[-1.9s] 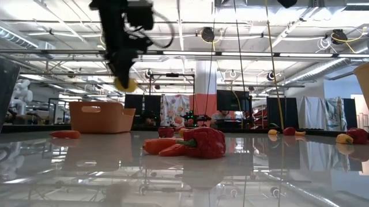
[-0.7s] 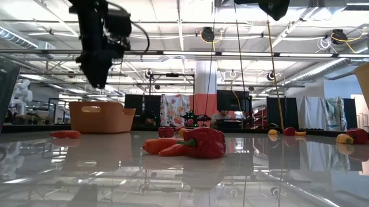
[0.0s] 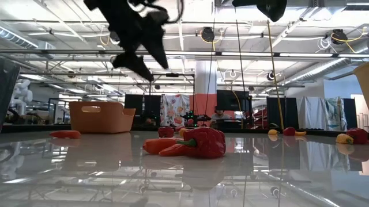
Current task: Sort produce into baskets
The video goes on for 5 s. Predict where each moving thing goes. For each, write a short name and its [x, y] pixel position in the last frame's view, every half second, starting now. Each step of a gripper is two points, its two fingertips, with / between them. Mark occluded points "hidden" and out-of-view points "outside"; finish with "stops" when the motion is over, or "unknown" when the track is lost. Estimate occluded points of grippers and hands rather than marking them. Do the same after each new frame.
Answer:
dark red pepper: [166, 132] [166, 132] [166, 132] [167, 132] [167, 132] [168, 132] [168, 132] [168, 132] [167, 132] [126, 86] [95, 52]
robot's left gripper: [153, 81]/[167, 70] [155, 125]/[172, 121] [158, 135]/[176, 134] [160, 135]/[171, 134] [166, 112]/[171, 109] [160, 87]/[165, 84] [159, 123]/[175, 119] [160, 140]/[176, 140] [162, 139]/[170, 139] [157, 107]/[161, 105] outside
robot's right gripper: outside/[232, 5] outside/[234, 5] outside/[235, 6] outside/[236, 7] outside/[235, 7] outside/[228, 12] stops

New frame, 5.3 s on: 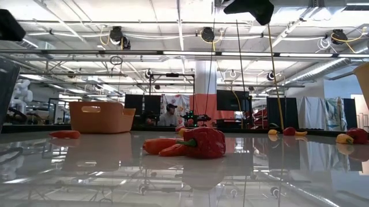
small red pepper: [180, 129] [180, 129] [180, 129] [180, 129] [180, 129] [180, 129] [180, 129] [180, 129] [179, 129] [178, 129] [171, 97]
robot's left gripper: outside outside outside [47, 59]/[23, 29] [163, 94]/[172, 87] [178, 114]/[188, 112] [177, 124]/[187, 123] [176, 124]/[186, 123] [175, 128]/[185, 127] [176, 128]/[182, 128] [177, 105]/[180, 104]
robot's right gripper: [222, 0]/[223, 12] [221, 0]/[223, 12] outside/[225, 10] [250, 17]/[251, 30] [254, 24]/[257, 36] [250, 20]/[254, 33] [259, 11]/[262, 26] [259, 11]/[262, 26] [265, 6]/[267, 22] [268, 3]/[270, 20] outside/[274, 17]

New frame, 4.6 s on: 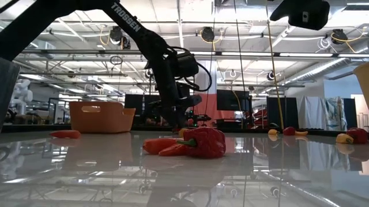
small red pepper: [178, 129] [170, 89] hidden hidden hidden hidden hidden hidden hidden hidden hidden
robot's left gripper: [176, 128]/[181, 128] [171, 91]/[174, 89] [86, 13]/[84, 4] outside outside outside outside outside outside outside outside
robot's right gripper: [269, 2]/[272, 19] [269, 1]/[270, 18] [256, 13]/[257, 25] [236, 9]/[236, 20] [232, 5]/[233, 16] [265, 13]/[262, 27] [334, 71]/[331, 75] outside/[358, 108] [368, 126]/[348, 124] [365, 148]/[351, 143] [365, 148]/[356, 145]

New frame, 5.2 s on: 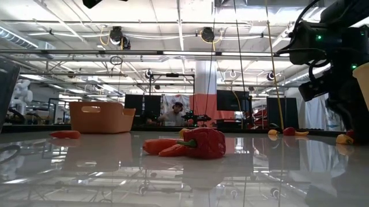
red bell pepper: [357, 136] [351, 124] [256, 60] [193, 5] hidden hidden hidden hidden hidden hidden hidden
robot's left gripper: outside outside outside [82, 33]/[77, 26] [76, 22]/[68, 12] [68, 11]/outside [68, 25]/[60, 11] [74, 17]/[66, 1] [89, 1]/outside outside [115, 4]/outside
robot's right gripper: [365, 148]/[358, 145] [354, 132]/[350, 131] [237, 54]/[238, 66] outside/[141, 10] outside outside outside outside outside/[172, 26] outside/[219, 17] [228, 66]/[223, 85]

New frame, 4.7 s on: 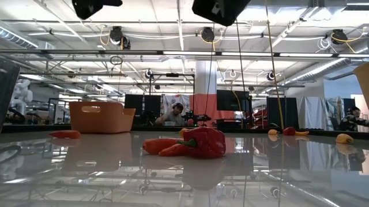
large red bell pepper with green stem: [204, 143] [204, 143] [204, 143] [205, 143] [206, 144] [203, 139] [150, 91] [53, 28] hidden hidden hidden
robot's left gripper: [122, 3]/outside [105, 16]/outside [97, 24]/[83, 8] [97, 24]/[83, 8] [98, 24]/[85, 7] [99, 24]/[86, 7] [98, 30]/[85, 16] [106, 40]/[94, 32] [104, 45]/[92, 38] [104, 46]/[91, 39] [101, 47]/[89, 41]
robot's right gripper: outside/[230, 22] [198, 94]/[216, 112] [177, 103]/[213, 120] [188, 129]/[220, 139] [190, 157]/[224, 161] [194, 159]/[222, 162] [135, 75]/[166, 96] outside/[47, 23] outside outside [57, 15]/[90, 45]

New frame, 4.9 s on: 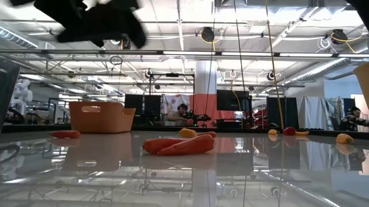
robot's left gripper: [102, 46]/[90, 40] [104, 44]/[94, 36] [108, 42]/[103, 30] [113, 40]/[115, 28] [123, 36]/[122, 28] [123, 37]/[119, 30] [131, 42]/[132, 35] [134, 43]/[135, 35] [136, 47]/[138, 39] stops
robot's right gripper: [14, 4]/[57, 39] [193, 49]/[201, 58] [236, 68]/[235, 66] [264, 84]/[271, 81] [283, 102]/[296, 97] [267, 102]/[281, 100] [268, 107]/[281, 104] [275, 121]/[292, 119] [278, 126]/[295, 125] [280, 133]/[298, 134] [285, 135]/[297, 136]

